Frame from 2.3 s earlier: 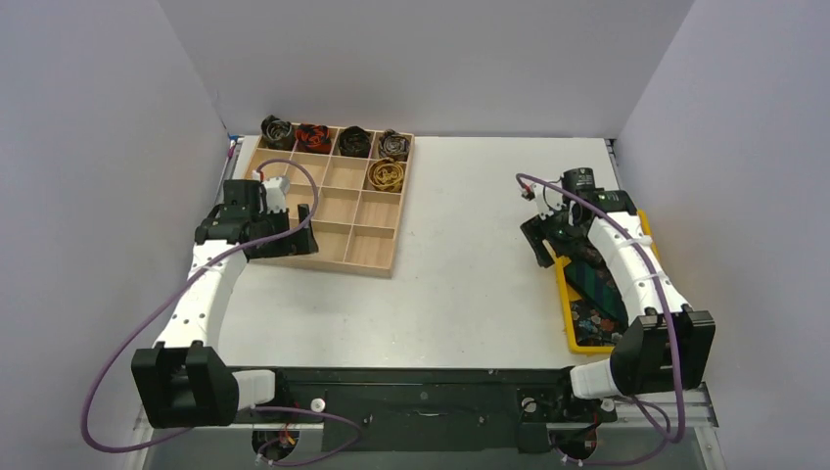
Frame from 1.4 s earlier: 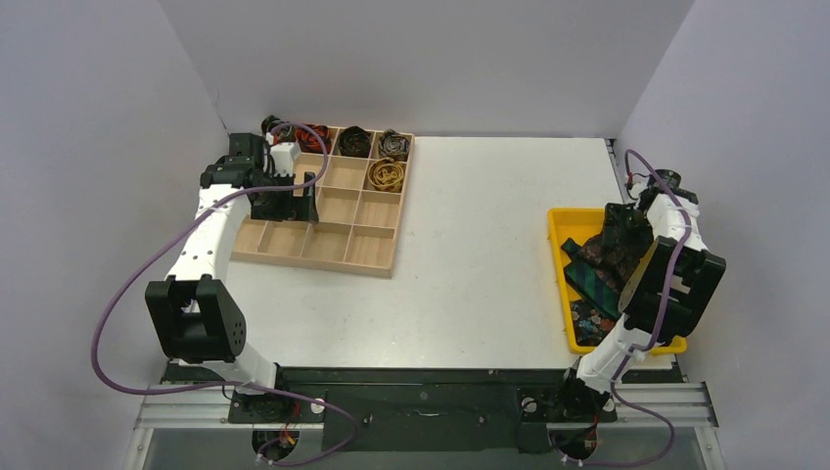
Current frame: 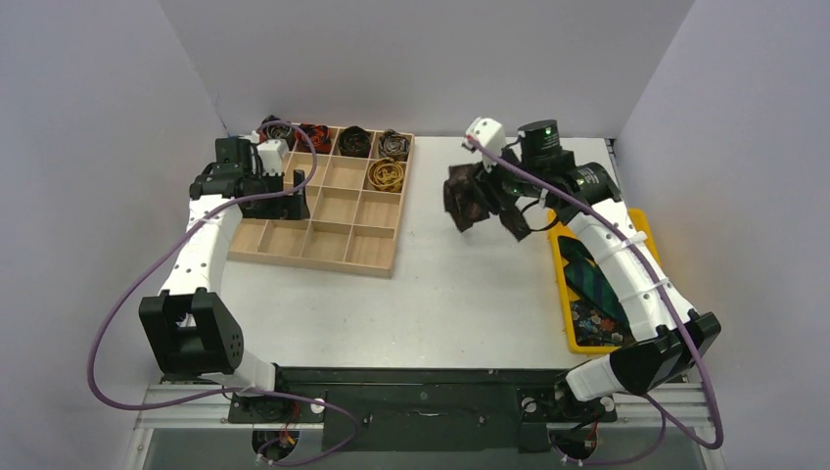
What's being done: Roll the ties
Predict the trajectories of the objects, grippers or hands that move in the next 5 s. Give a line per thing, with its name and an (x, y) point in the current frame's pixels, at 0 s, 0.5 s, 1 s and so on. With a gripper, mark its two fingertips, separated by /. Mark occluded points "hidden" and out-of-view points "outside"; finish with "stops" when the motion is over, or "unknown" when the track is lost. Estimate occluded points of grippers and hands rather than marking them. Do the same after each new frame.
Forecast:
brown patterned tie: (477, 201) (456, 243) (445, 266) (445, 266) (445, 266) (445, 266) (445, 266) (459, 262) (433, 255) (409, 266) (405, 281)
yellow plastic bin: (612, 279) (612, 279) (612, 279) (608, 252) (597, 194) (594, 185) stops
dark green tie: (598, 283) (598, 283) (598, 283) (595, 258) (589, 204) (587, 197) stops
robot's left gripper: (272, 214)/(309, 215) (275, 219)/(311, 220) (291, 220)/(322, 221) (288, 209)/(320, 211) (284, 208)/(317, 211) (359, 218)/(377, 245) (446, 272)/(441, 304) (458, 284)/(458, 287) (390, 201)/(391, 205) (355, 291)/(355, 296) (362, 268)/(365, 306)
robot's right gripper: (477, 197)/(489, 182) (570, 258)/(591, 242) (639, 375)/(663, 373) (617, 343)/(638, 339) (603, 261)/(623, 256) (583, 248)/(601, 242) (573, 265)/(590, 260) (573, 265)/(589, 260) (541, 254)/(552, 247) (484, 261)/(491, 250) (478, 263)/(486, 248)

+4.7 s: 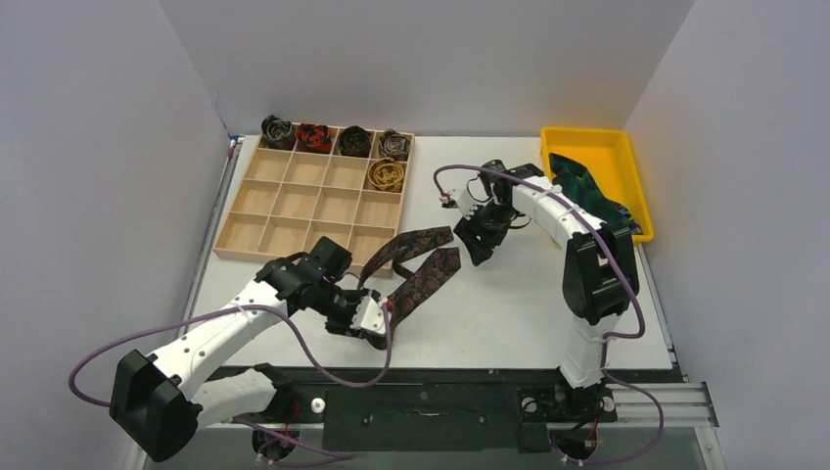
brown patterned tie: (409, 277) (403, 284) (401, 287) (401, 287) (393, 285) (382, 286) (384, 289) (403, 292) (422, 295) (439, 298) (447, 299)
robot's left gripper: (370, 318)/(365, 333) (384, 220)/(396, 248) (430, 221)/(448, 236) (441, 232)/(443, 233) (393, 191)/(395, 192) (355, 200)/(357, 200) (333, 207)/(335, 207) (315, 211)/(317, 211) (313, 268)/(324, 264) (289, 257)/(311, 267) (293, 261)/(309, 276)
robot's right gripper: (474, 264)/(482, 251) (512, 241)/(524, 229) (552, 251)/(569, 238) (537, 263)/(547, 245) (466, 269)/(468, 247) (428, 284)/(418, 260) (422, 299)/(410, 285) (471, 266)/(470, 264) (533, 306)/(532, 295) (542, 294)/(547, 265) (541, 290)/(544, 276)

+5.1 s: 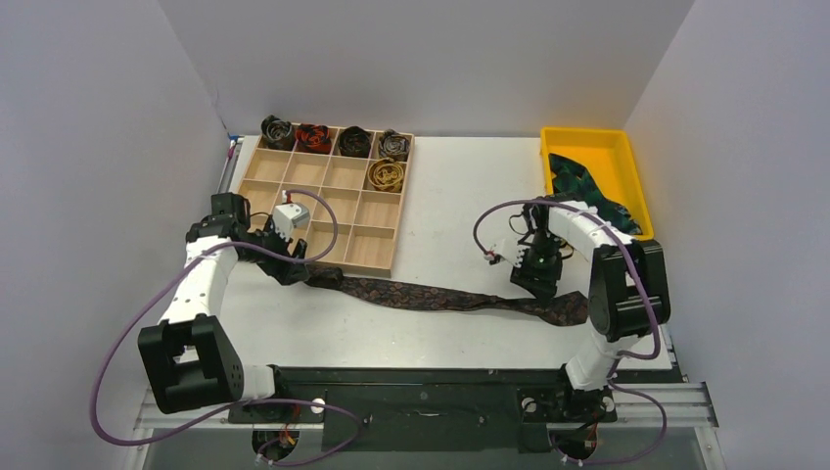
brown patterned tie: (449, 300) (456, 304) (462, 305) (464, 302) (467, 299) (470, 299) (472, 299) (467, 301) stops
robot's left gripper: (292, 260)/(309, 276) (292, 266)/(309, 282) (292, 265)/(309, 281) (294, 262)/(312, 280) (324, 275)/(331, 298) (346, 277)/(347, 289) (328, 284)/(329, 286) (301, 294)/(301, 296) (295, 290)/(305, 310) (297, 228)/(330, 252) (308, 231)/(340, 251)
robot's right gripper: (545, 304)/(547, 292) (565, 338)/(564, 331) (560, 315)/(563, 297) (557, 329)/(558, 319) (579, 294)/(579, 289) (604, 294)/(606, 291) (602, 318)/(603, 316) (606, 299)/(607, 297) (614, 287)/(617, 283) (569, 263)/(584, 240) (563, 279)/(573, 274)

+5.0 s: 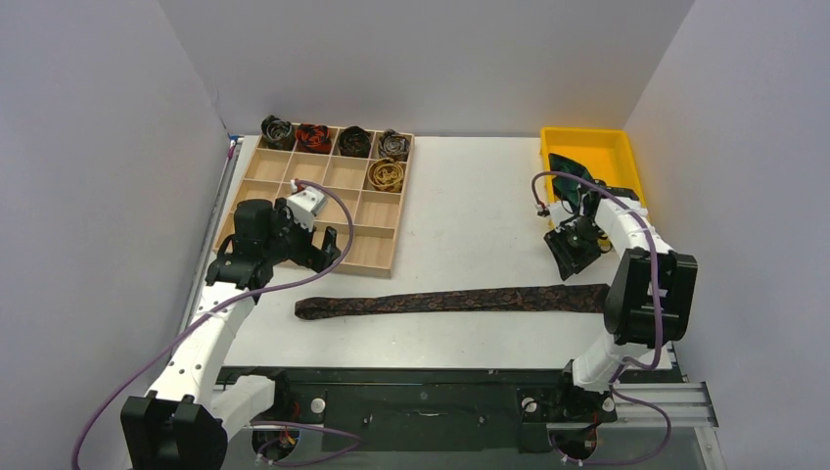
brown patterned tie: (462, 301) (462, 301) (462, 301) (462, 301) (462, 301) (462, 301) (462, 301) (462, 301) (462, 301) (474, 301) (507, 301)
robot's left gripper: (308, 231)/(340, 251) (308, 230)/(340, 251) (304, 231)/(337, 253) (305, 231)/(337, 253) (304, 234)/(336, 256) (304, 234)/(336, 256) (304, 234)/(336, 256) (303, 235)/(335, 257) (304, 243)/(335, 265) stops
robot's right gripper: (563, 279)/(573, 273) (561, 289)/(565, 287) (570, 294)/(573, 293) (559, 294)/(575, 290) (564, 294)/(572, 292) (563, 294)/(571, 292) (565, 294)/(567, 293) (575, 302)/(576, 302) (591, 296)/(614, 294) (583, 303)/(600, 301) (622, 304)/(624, 304)

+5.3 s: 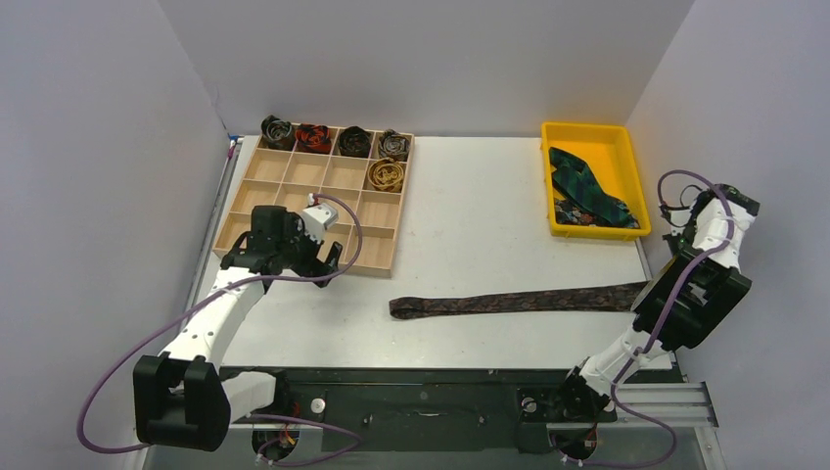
robot's left gripper: (310, 250)/(339, 271) (327, 255)/(352, 279) (378, 272)/(394, 299) (422, 285)/(431, 318) (437, 296)/(437, 314) (437, 281)/(438, 313) (409, 279)/(418, 311) (409, 292)/(417, 321) (416, 296)/(421, 320) (422, 303)/(425, 317) (447, 296)/(449, 305)
robot's right gripper: (682, 290)/(684, 289) (630, 282)/(640, 279) (574, 271)/(589, 267) (537, 286)/(546, 283) (554, 280)/(564, 278) (550, 283)/(559, 281) (498, 289)/(499, 288) (447, 301)/(449, 301) (446, 306)/(447, 306) stops

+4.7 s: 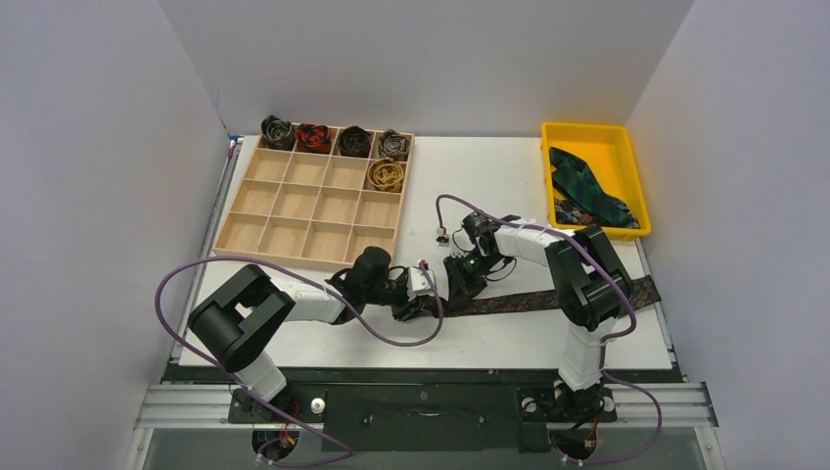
robot's left gripper: (430, 299)/(432, 312) (448, 297)/(449, 306) (447, 297)/(448, 307) (455, 289)/(456, 299) (456, 294)/(457, 305) (460, 295)/(461, 306) (449, 289)/(452, 320) (451, 298)/(453, 311) (456, 292)/(459, 313) (462, 295)/(464, 310) (459, 300)/(460, 309)
robot's right gripper: (450, 308)/(451, 308) (449, 306)/(451, 305) (464, 301)/(465, 300) (458, 304)/(462, 304) (467, 298)/(475, 299) (459, 299)/(465, 299) (465, 296)/(466, 296) (464, 300)/(470, 300) stops

